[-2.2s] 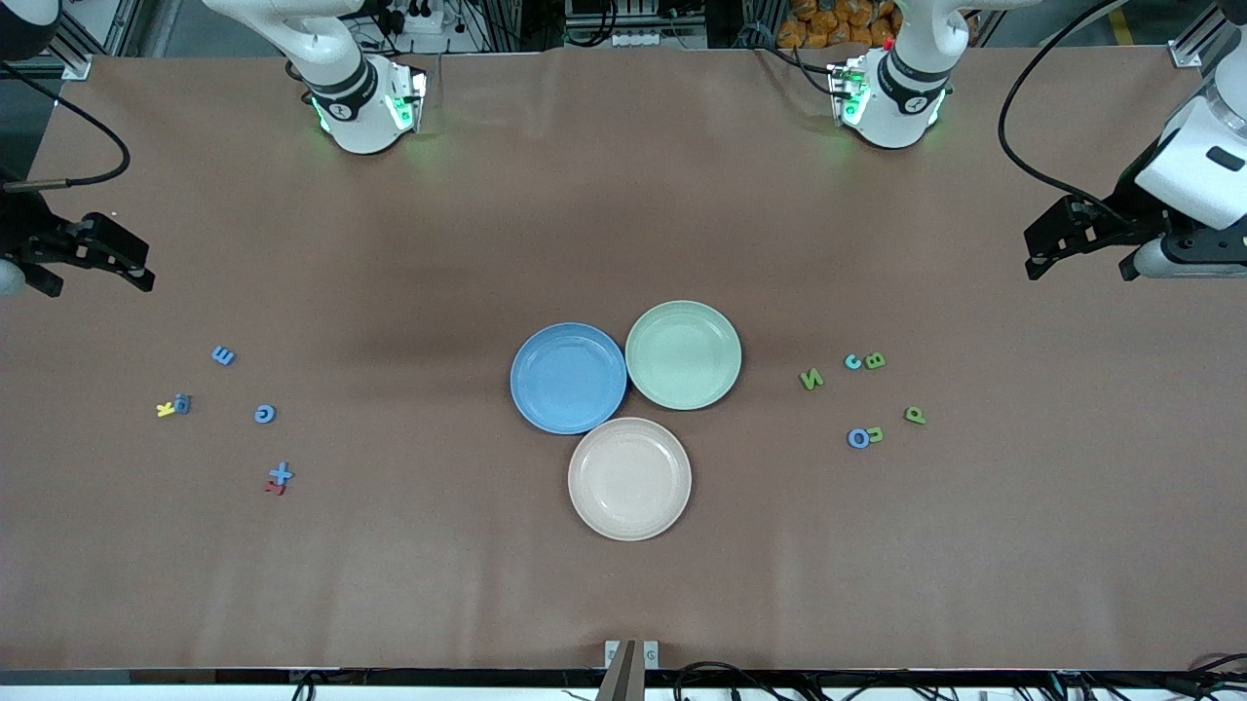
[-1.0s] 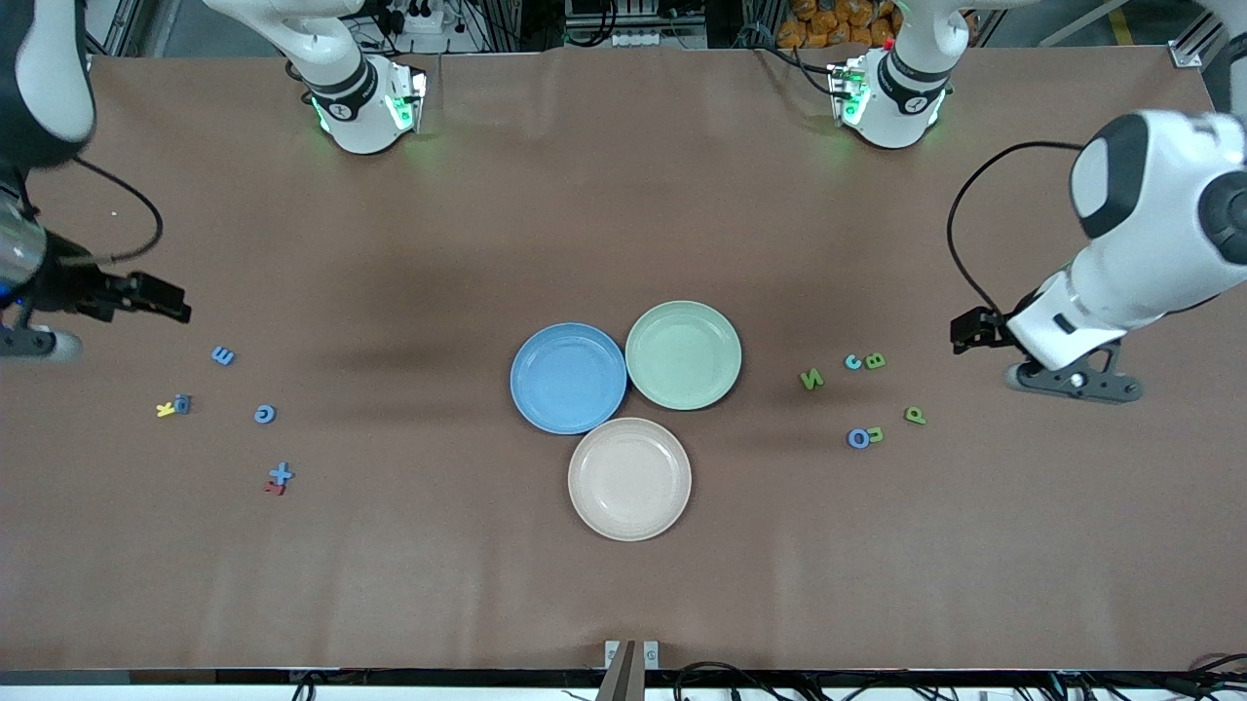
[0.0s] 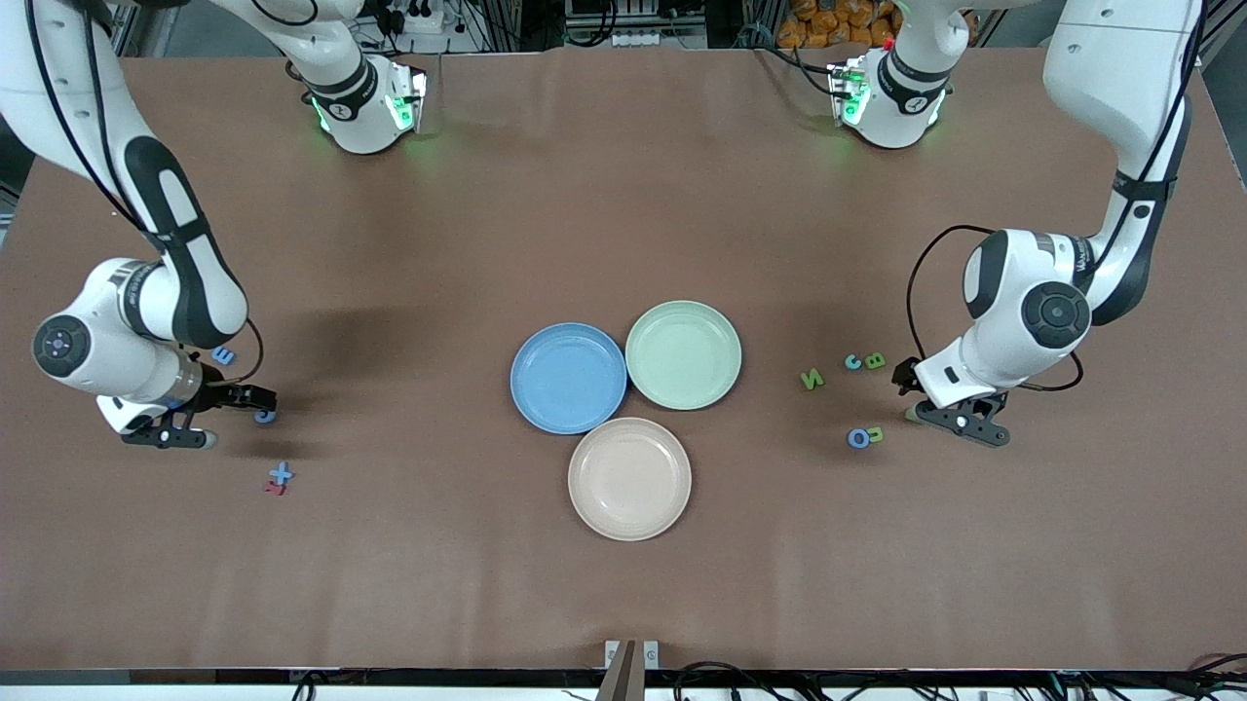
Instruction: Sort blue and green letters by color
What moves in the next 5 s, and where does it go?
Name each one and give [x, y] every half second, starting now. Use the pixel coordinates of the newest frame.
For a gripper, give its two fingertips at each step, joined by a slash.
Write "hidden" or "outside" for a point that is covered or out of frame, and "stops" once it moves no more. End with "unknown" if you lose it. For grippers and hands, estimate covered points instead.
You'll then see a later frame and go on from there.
blue letter G: [265, 413] [265, 413] [265, 413] [265, 413] hidden hidden hidden hidden hidden hidden [551, 352]
green letter P: [914, 415] [914, 415] [914, 415] [914, 415] hidden hidden hidden hidden hidden hidden [678, 364]
robot's left gripper: [903, 392]/[956, 411] [901, 398]/[949, 414] [906, 408]/[949, 423] [903, 414]/[944, 428] [902, 415]/[938, 427] [909, 421]/[928, 427] [853, 420]/[874, 426] [737, 387]/[757, 390] [667, 362]/[694, 363] [695, 390]/[747, 388] [799, 409]/[852, 397]
robot's right gripper: [222, 402]/[271, 405] [231, 406]/[279, 408] [235, 407]/[283, 409] [247, 411]/[277, 413] [265, 412]/[282, 413] [348, 413]/[364, 417] [484, 389]/[499, 397] [542, 351]/[574, 369] [484, 377]/[526, 403] [349, 417]/[396, 432] [186, 414]/[237, 411]

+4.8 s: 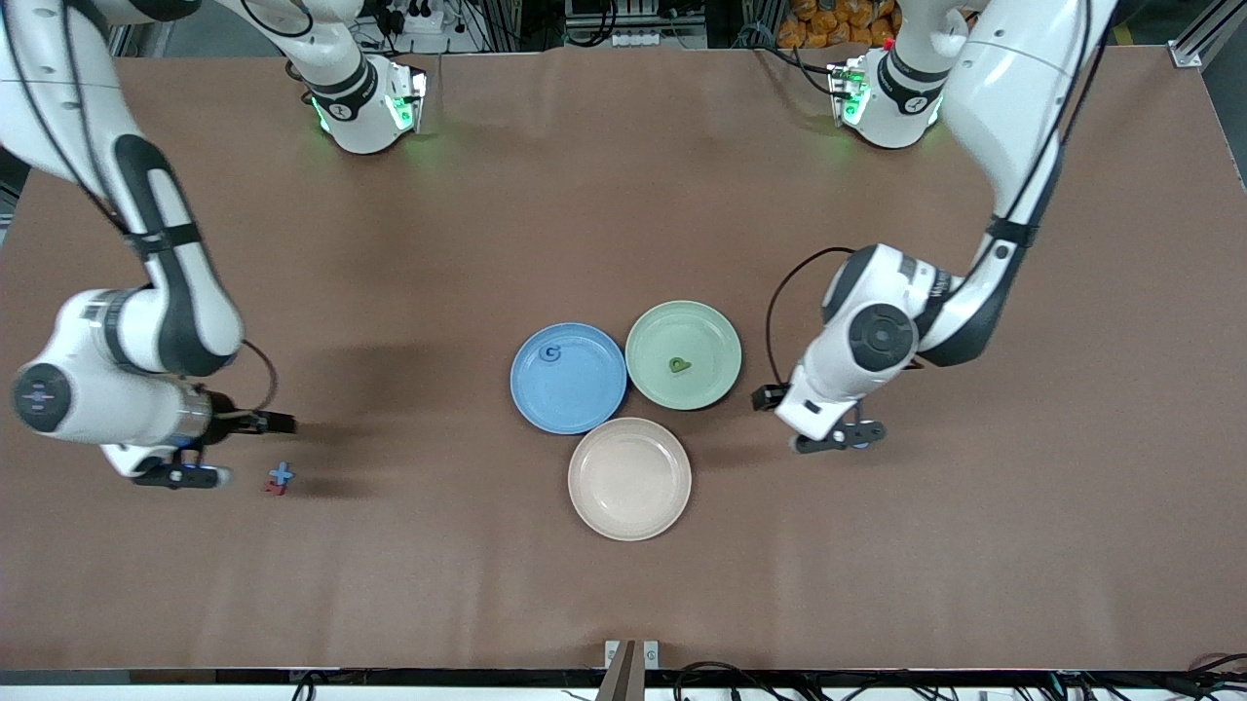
blocky blue letter: hidden [183, 403] [183, 403] [183, 403] [192, 404] [226, 420] [310, 421] [413, 411] [500, 398] [564, 381] [578, 354]
green letter N: hidden [811, 378] [811, 378] hidden hidden [783, 386] [728, 377] [673, 370] [661, 373] stops
robot's left gripper: [762, 405]/[814, 396] [829, 409]/[882, 396] [798, 394]/[841, 371] [782, 390]/[820, 371] [789, 384]/[818, 371] [791, 384]/[806, 377] [727, 379]/[744, 374] [655, 364]/[682, 354] [736, 391]/[789, 377] [821, 389]/[874, 382] [861, 370]/[914, 370]
robot's right gripper: [245, 425]/[296, 427] [140, 396]/[192, 390] [162, 397]/[211, 390] [167, 401]/[208, 394] [187, 398]/[194, 397] [209, 412]/[214, 411] [303, 413]/[307, 414] [430, 410]/[433, 412] [547, 379]/[552, 383] [542, 363]/[572, 386] [424, 411]/[466, 435]

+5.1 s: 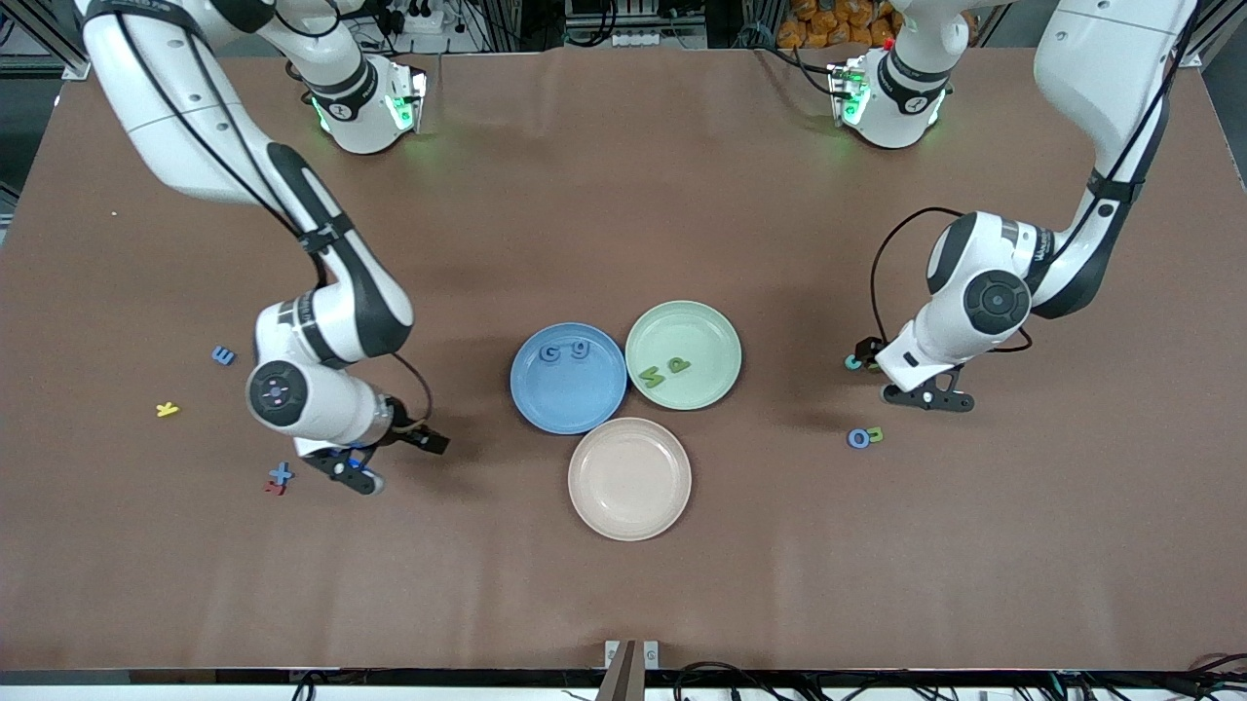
blue letter X: [281, 473] [281, 473] hidden hidden hidden hidden hidden hidden hidden [289, 470] [374, 456]
small red letter: [275, 489] [275, 489] [279, 489] [284, 489] hidden [351, 510] stops
green letter B: hidden [875, 360] [875, 360] [875, 360] [875, 360] [875, 360] [887, 375] hidden hidden hidden [682, 350]
robot's left gripper: [866, 364]/[919, 369] [873, 337]/[921, 362] [877, 340]/[912, 375] [869, 340]/[897, 372] [864, 343]/[887, 370] [864, 354]/[879, 371] [881, 370]/[892, 381] [858, 383]/[872, 393] [735, 342]/[751, 348] [676, 329]/[700, 333] [722, 370]/[777, 374]
robot's right gripper: [401, 417]/[444, 440] [279, 442]/[325, 458] [249, 457]/[293, 471] [256, 479]/[302, 490] [297, 493]/[341, 502] [325, 507]/[370, 517] [288, 496]/[335, 503] [256, 469]/[304, 473] [255, 468]/[302, 473] [270, 471]/[287, 474] [364, 449]/[380, 457]

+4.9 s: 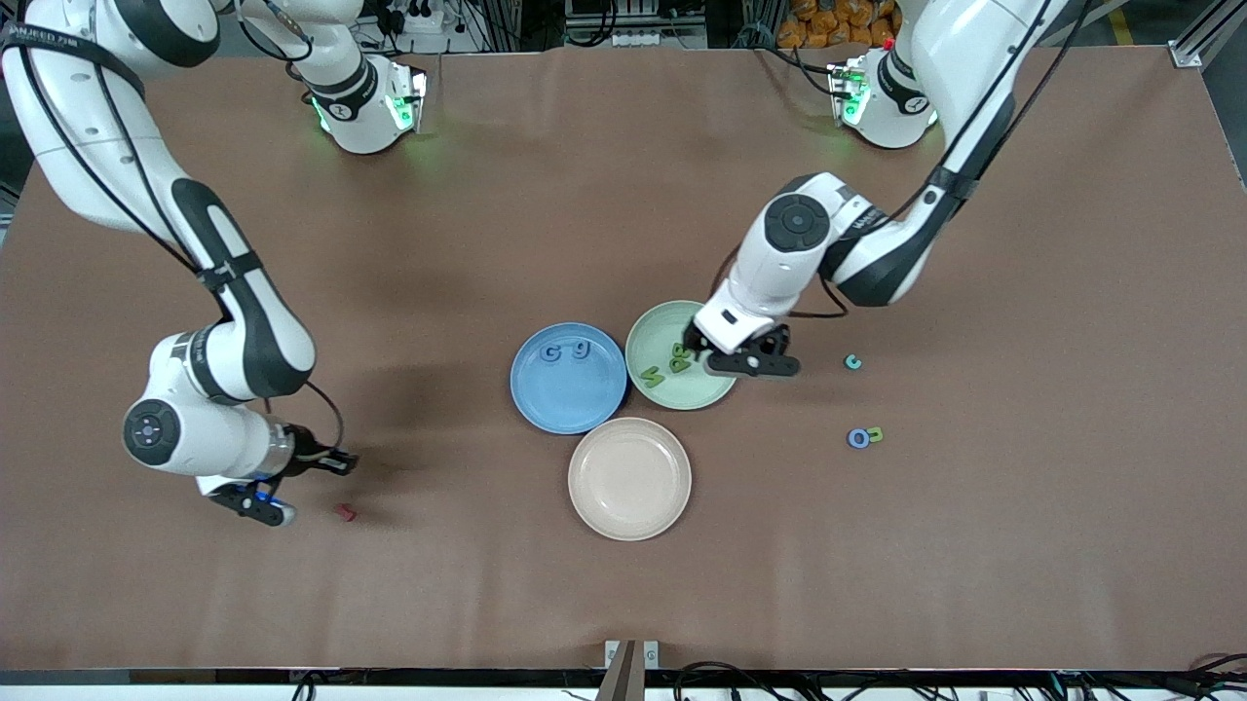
blue letter X: [343, 463] [506, 424] [580, 387] [594, 370] stops
green letter U: [873, 434] [873, 434] [873, 434] [873, 434] hidden hidden hidden [844, 450] hidden hidden hidden
robot's left gripper: [698, 357]/[752, 361] [848, 406]/[904, 428] [900, 412]/[938, 455] [881, 417]/[909, 464] [867, 411]/[891, 459] [867, 425]/[880, 451] [871, 440]/[878, 453] [851, 449]/[859, 462] [771, 408]/[783, 419] [741, 391]/[754, 400] [729, 385]/[743, 393]
robot's right gripper: [339, 454]/[355, 461] [498, 406]/[512, 419] [578, 361]/[597, 381] [516, 381]/[553, 417] [378, 410]/[421, 435] [292, 363]/[332, 388] [210, 345]/[249, 365] [202, 344]/[243, 362] [206, 343]/[246, 360] [220, 349]/[245, 360] [225, 357]/[243, 363]

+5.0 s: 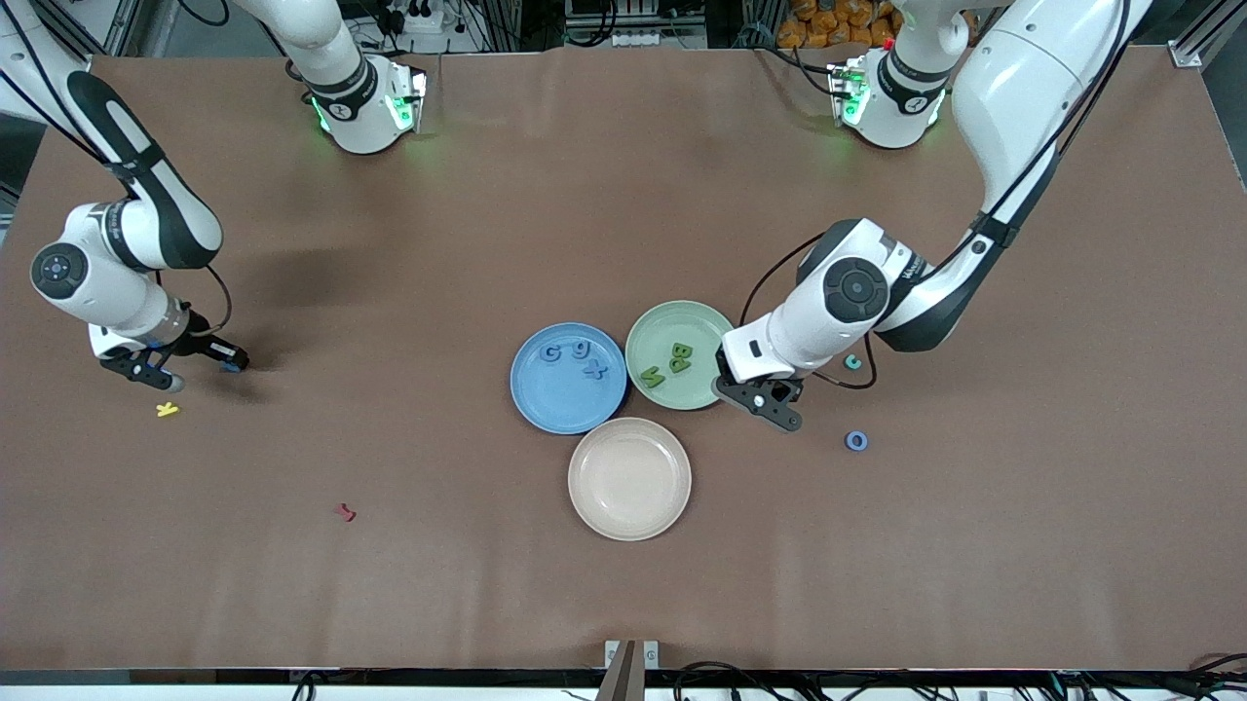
blue letter E: [232, 364] [325, 416] [442, 418] [530, 401] [565, 385] stops
robot's left gripper: [729, 385]/[743, 393] [725, 385]/[739, 393] [710, 384]/[724, 391] [661, 369]/[676, 373] [673, 375]/[708, 383] [825, 400]/[894, 400] [943, 360]/[1022, 358] [958, 292]/[1042, 290] [970, 288]/[1050, 284] [977, 280]/[1058, 276] [983, 281]/[1062, 277]
robot's right gripper: [225, 357]/[243, 363] [314, 409]/[331, 416] [431, 411]/[446, 423] [538, 375]/[553, 390] [503, 382]/[535, 416] [372, 444]/[410, 471] [369, 508]/[406, 529] [319, 532]/[360, 548] [325, 521]/[366, 535] [301, 506]/[347, 509] [188, 474]/[239, 464]

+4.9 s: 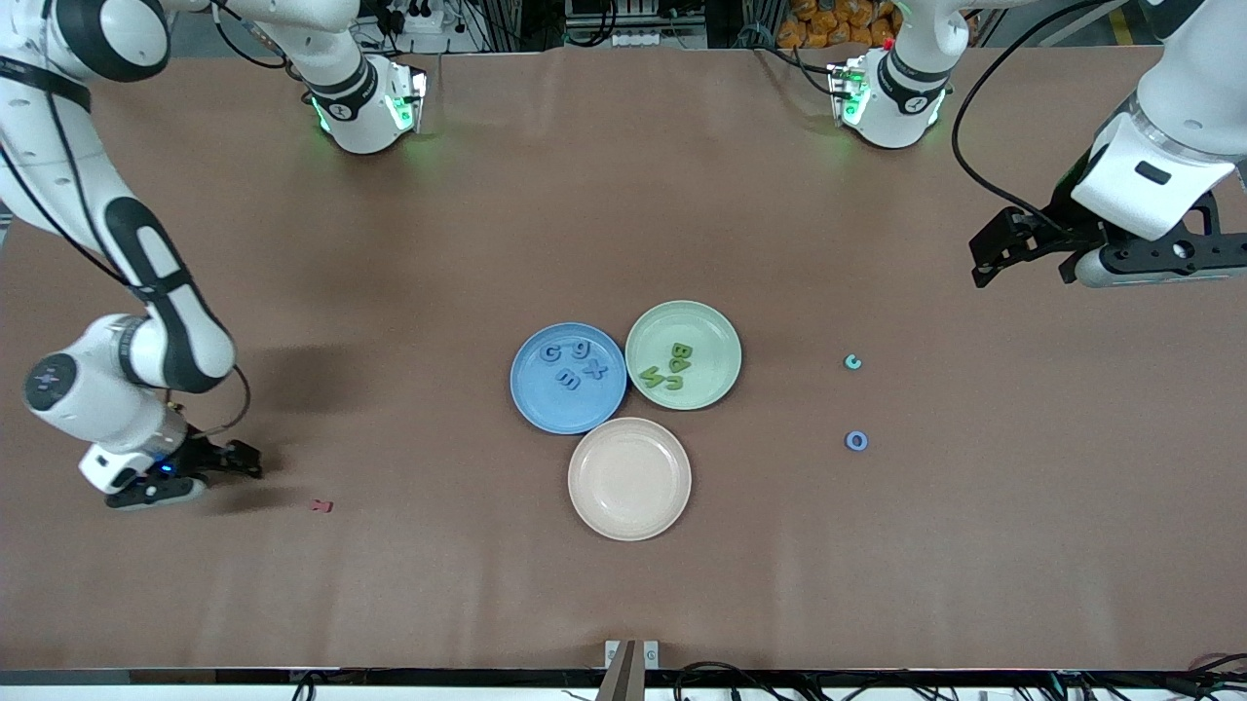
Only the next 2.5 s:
robot's left gripper: [980, 282]/[1059, 277] [1005, 277]/[1085, 271] [1006, 269]/[1089, 263] [1018, 269]/[1100, 262] [1020, 250]/[1104, 244] [1016, 247]/[1100, 241]
robot's right gripper: [207, 483]/[257, 474] [129, 415]/[186, 401] [109, 355]/[166, 352] [141, 317]/[205, 326] [110, 296]/[179, 304] [93, 298]/[166, 304]

